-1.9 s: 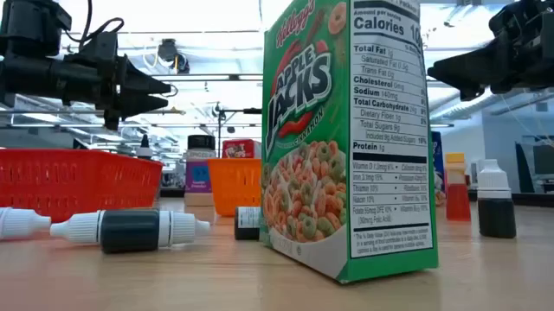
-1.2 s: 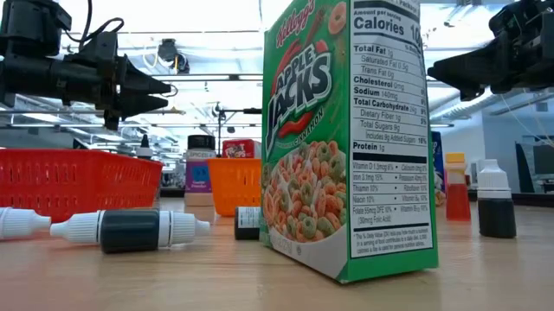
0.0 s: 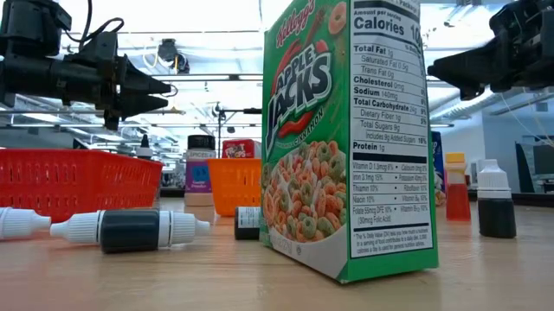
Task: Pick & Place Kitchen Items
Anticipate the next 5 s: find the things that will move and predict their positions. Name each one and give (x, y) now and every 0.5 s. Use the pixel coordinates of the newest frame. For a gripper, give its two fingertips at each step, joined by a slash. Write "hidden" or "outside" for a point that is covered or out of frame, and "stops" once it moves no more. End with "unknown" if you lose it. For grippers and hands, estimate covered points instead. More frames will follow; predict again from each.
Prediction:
blue cereal box: (424, 168) (424, 168) (424, 168) (424, 168) (424, 168) (424, 168) (422, 168) (419, 166) (418, 153) (417, 137) (411, 112)
robot's right gripper: (436, 71)/(431, 76) (436, 43)/(431, 51) (411, 90)/(416, 90) (396, 91)/(407, 82) (424, 109)/(421, 111) (436, 111)/(421, 118) (429, 132)/(411, 133) (418, 147)/(400, 144) (418, 146)/(410, 144) (413, 142)/(413, 142) (404, 90)/(404, 90)

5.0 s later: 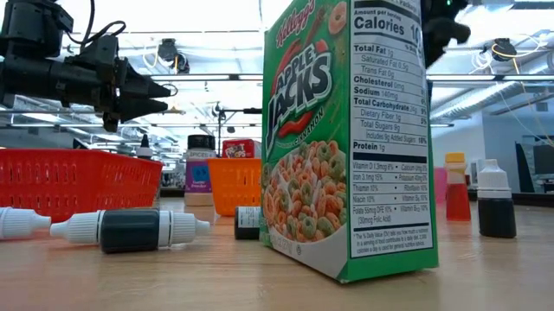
robot's right gripper: (404, 90)/(404, 90) (397, 99)/(397, 99) (397, 126)/(397, 126) (399, 137)/(399, 137) (394, 148)/(394, 148) (394, 152)/(395, 152) (392, 150)/(395, 146) (378, 116)/(382, 115) (387, 97)/(384, 102) (389, 85)/(383, 95) (392, 116)/(385, 120)

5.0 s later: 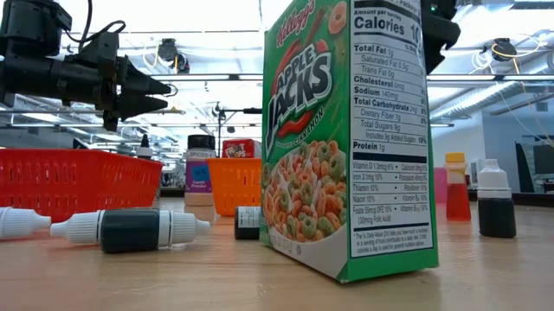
robot's right gripper: (392, 116)/(385, 120) (396, 132)/(387, 138) (392, 141)/(386, 144) (393, 135)/(390, 138) (383, 102)/(382, 104) (387, 106)/(388, 106) (394, 113)/(396, 112) (399, 134)/(401, 133) (406, 148)/(409, 147) (411, 153)/(415, 151) (413, 153)/(419, 149)

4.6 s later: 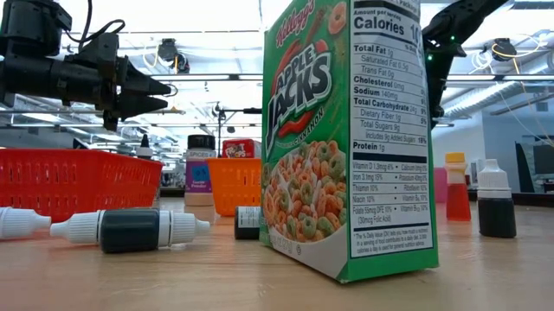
robot's right gripper: (411, 153)/(415, 151) (412, 154)/(418, 150) (411, 144)/(418, 139) (414, 114)/(418, 117) (452, 73)/(446, 90) (511, 57)/(497, 82) outside/(549, 99) outside outside outside outside

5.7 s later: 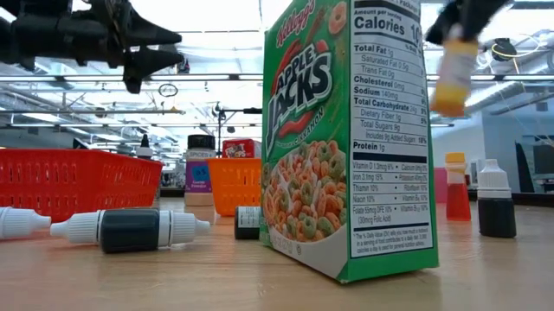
yellow bottle with white label: (455, 71) hidden hidden hidden hidden hidden hidden hidden (272, 63) (252, 95) (245, 107)
robot's left gripper: (187, 56)/(184, 39) (239, 21)/(234, 3) (307, 34)/(306, 16) (353, 48)/(357, 29) (380, 41)/(384, 19) (383, 41)/(386, 28) (380, 41)/(382, 33) (333, 52)/(335, 47) (281, 70)/(282, 66) (254, 115)/(256, 112) (259, 121)/(261, 118)
robot's right gripper: (461, 48)/(450, 62) (398, 21)/(390, 36) (388, 21)/(380, 37) (387, 20)/(378, 35) (386, 19)/(376, 34) (386, 19)/(376, 34) (399, 23)/(385, 43) (421, 23)/(408, 42) (425, 30)/(412, 45) (416, 25)/(404, 40) (410, 21)/(399, 37)

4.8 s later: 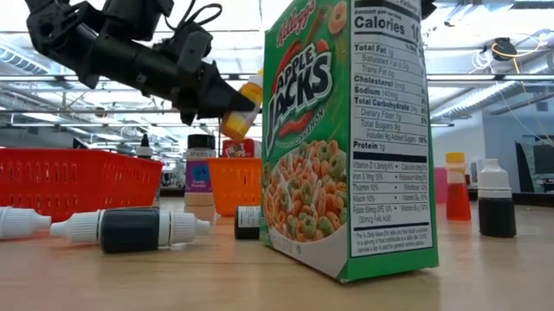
garlic powder jar with purple label: (201, 171) (205, 170) (207, 168) (206, 168) (196, 171) (169, 190) stops
white bottle with black pointed cap: (145, 171) (145, 171) (145, 171) (145, 171) (145, 171) (131, 171) stops
robot's left gripper: (252, 112)/(254, 109) (272, 121)/(274, 118) (289, 125)/(292, 123) (287, 134)/(290, 131) (285, 136)/(291, 131) (282, 147)/(288, 142) (279, 149)/(286, 144) (276, 154)/(284, 150) (275, 153)/(284, 149) (265, 119)/(272, 114) (192, 118)/(192, 116)
robot's right gripper: (411, 21)/(399, 37) (406, 26)/(396, 40) (408, 27)/(397, 41) (407, 27)/(396, 40) (407, 29)/(396, 42) (408, 42)/(398, 54) (407, 41)/(396, 53) (406, 40)/(395, 52) stops

